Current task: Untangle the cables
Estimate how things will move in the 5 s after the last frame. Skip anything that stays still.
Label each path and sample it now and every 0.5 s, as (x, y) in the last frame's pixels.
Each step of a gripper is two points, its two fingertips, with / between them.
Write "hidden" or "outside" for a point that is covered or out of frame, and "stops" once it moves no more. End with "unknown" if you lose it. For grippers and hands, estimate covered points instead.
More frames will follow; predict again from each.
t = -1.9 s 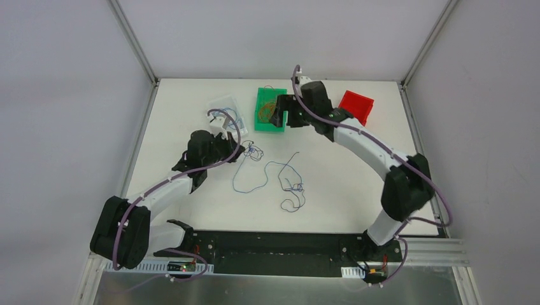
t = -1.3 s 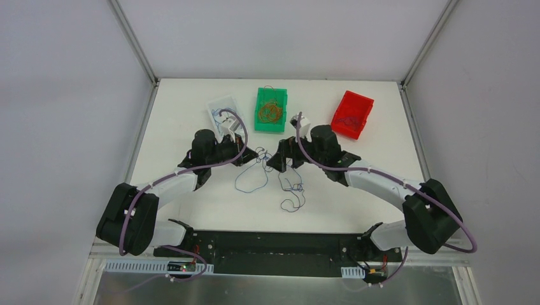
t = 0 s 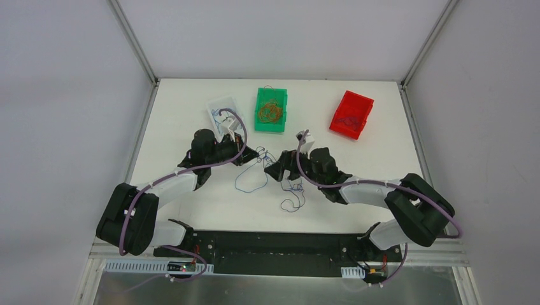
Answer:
dark purple cable: (265, 155) (264, 155) (263, 156) (267, 159) (277, 152) (287, 140) (283, 135) (279, 137) (279, 138) (294, 137) (314, 136)
blue cable: (267, 174) (267, 174) (267, 174) (266, 175) (270, 173) (275, 169) stops
robot's left gripper: (259, 153)/(259, 153) (260, 153)/(260, 153) (260, 154)/(260, 154) (256, 152)/(263, 155) (245, 148)/(260, 156) (246, 145)/(261, 155) (256, 148)/(268, 158) (270, 153)/(270, 154) (271, 155)/(271, 155) (266, 150)/(266, 150) (267, 146)/(267, 146)
robot's right gripper: (265, 169)/(280, 164) (259, 161)/(271, 160) (257, 157)/(267, 157) (267, 157)/(267, 157) (279, 145)/(279, 145) (291, 135)/(291, 135) (286, 130)/(286, 130) (282, 132)/(282, 132) (273, 142)/(273, 142) (327, 122)/(327, 122) (342, 132)/(342, 132)

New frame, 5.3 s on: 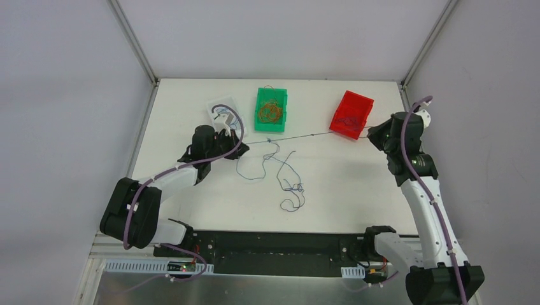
dark purple cable: (316, 136) (316, 144) (319, 147) (311, 151) (302, 155) stops
robot's left gripper: (249, 146)/(249, 146) (246, 152)/(246, 152) (237, 151)/(237, 151) (257, 151)/(257, 151) stops
robot's right gripper: (371, 129)/(371, 129) (377, 134)/(377, 134) (405, 142)/(405, 142) (324, 134)/(344, 140) (288, 150)/(298, 148) (272, 158)/(279, 156) (273, 156)/(278, 155) (274, 153)/(279, 151) (270, 155)/(275, 154) (270, 152)/(276, 151) (267, 163)/(271, 163)

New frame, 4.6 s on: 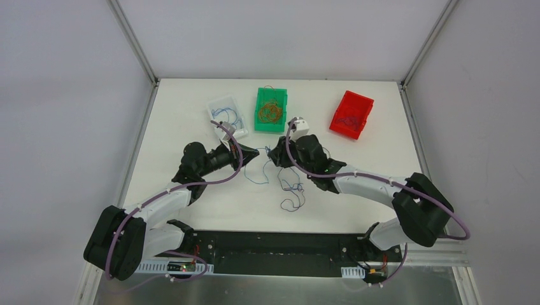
dark purple cable: (297, 156) (297, 156) (298, 155) (298, 155) (284, 156) (279, 157) (278, 157) (286, 153) (305, 144) (324, 150) (299, 153)
robot's left gripper: (259, 151)/(259, 151) (258, 152)/(258, 153) (246, 146)/(246, 146) (243, 148)/(243, 148) (250, 152)/(250, 152) (252, 150)/(252, 150) (252, 150)/(252, 150) (248, 147)/(248, 147) (237, 146)/(238, 146) (238, 150)/(238, 150) (246, 152)/(246, 152)
robot's right gripper: (269, 153)/(275, 152) (268, 164)/(270, 163) (294, 156)/(294, 156) (323, 149)/(323, 149) (314, 149)/(329, 152) (278, 154)/(291, 148) (272, 153)/(285, 143) (287, 132)/(287, 132) (354, 136)/(354, 136) (375, 152)/(375, 152) (328, 129)/(343, 139)

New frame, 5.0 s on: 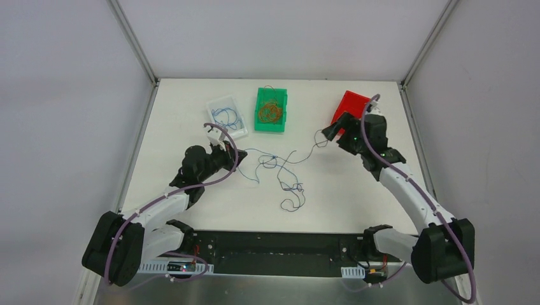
dark purple cable: (297, 153) (295, 153) (296, 152) (290, 152) (293, 153) (319, 157) (313, 157) (297, 160) (298, 159) (299, 157) (316, 158)
blue cable: (269, 168) (269, 168) (269, 168) (266, 166) (261, 166) stops
robot's left gripper: (246, 151)/(246, 151) (247, 150)/(247, 150) (247, 149)/(247, 149) (239, 148)/(239, 148) (225, 148)/(225, 148) (208, 149)/(208, 148) (213, 149)/(214, 149) (224, 145)/(224, 145) (222, 145)/(222, 145) (223, 145)/(223, 145) (221, 151)/(221, 151)
robot's right gripper: (324, 131)/(340, 140) (272, 160)/(285, 163) (265, 155)/(272, 158) (272, 157)/(272, 157) (337, 153)/(337, 153) (395, 164)/(395, 164) (363, 146)/(372, 162) (284, 156)/(299, 154) (251, 159)/(262, 155) (244, 163)/(250, 162) (271, 149)/(271, 149)

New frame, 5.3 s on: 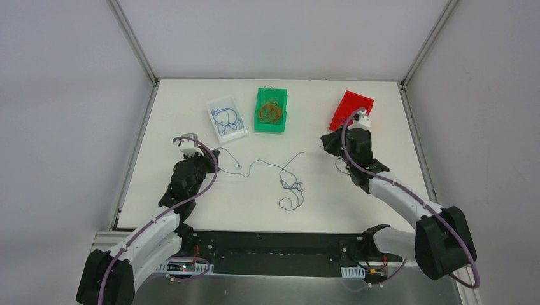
dark purple cable: (339, 159) (358, 166) (363, 165) (363, 164) (355, 157) (350, 154) (349, 152) (335, 147) (338, 134) (341, 128) (345, 122)
robot's right gripper: (322, 137)/(322, 137) (358, 154)/(360, 156) (366, 155)/(382, 174) (364, 160)/(374, 181) (351, 146)/(364, 164) (346, 148)/(362, 162) (352, 156)/(352, 156) (344, 146)/(344, 146) (345, 118)/(345, 118) (353, 92)/(353, 92) (362, 83)/(362, 83)

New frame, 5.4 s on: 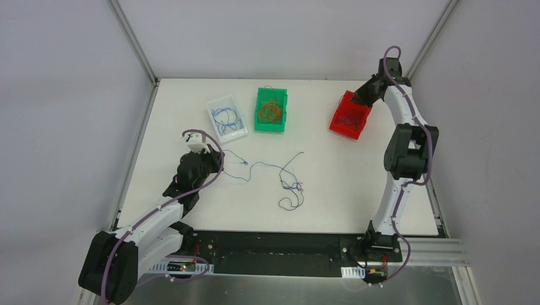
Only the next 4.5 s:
blue cable: (258, 169) (258, 169) (259, 170) (262, 170) (264, 170) (264, 170) (263, 170) (270, 165) (280, 167) (286, 168)
dark purple cable: (291, 185) (291, 185) (291, 185) (291, 185) (291, 185) (291, 185) (291, 182) (312, 163) (319, 156) (310, 151)
robot's left gripper: (223, 152)/(223, 152) (223, 152)/(223, 152) (225, 152)/(225, 152) (235, 152)/(235, 152) (238, 152)/(238, 152) (239, 153)/(239, 153) (239, 153)/(239, 153) (239, 153)/(239, 153) (248, 153)/(251, 154) (263, 153)/(272, 164)
robot's right gripper: (352, 100)/(352, 100) (348, 116)/(349, 117) (352, 94)/(362, 101) (313, 133)/(329, 139) (297, 179)/(317, 181) (283, 199)/(304, 193) (299, 192)/(299, 192) (324, 163)/(324, 163) (328, 148)/(328, 148) (314, 143)/(314, 143)

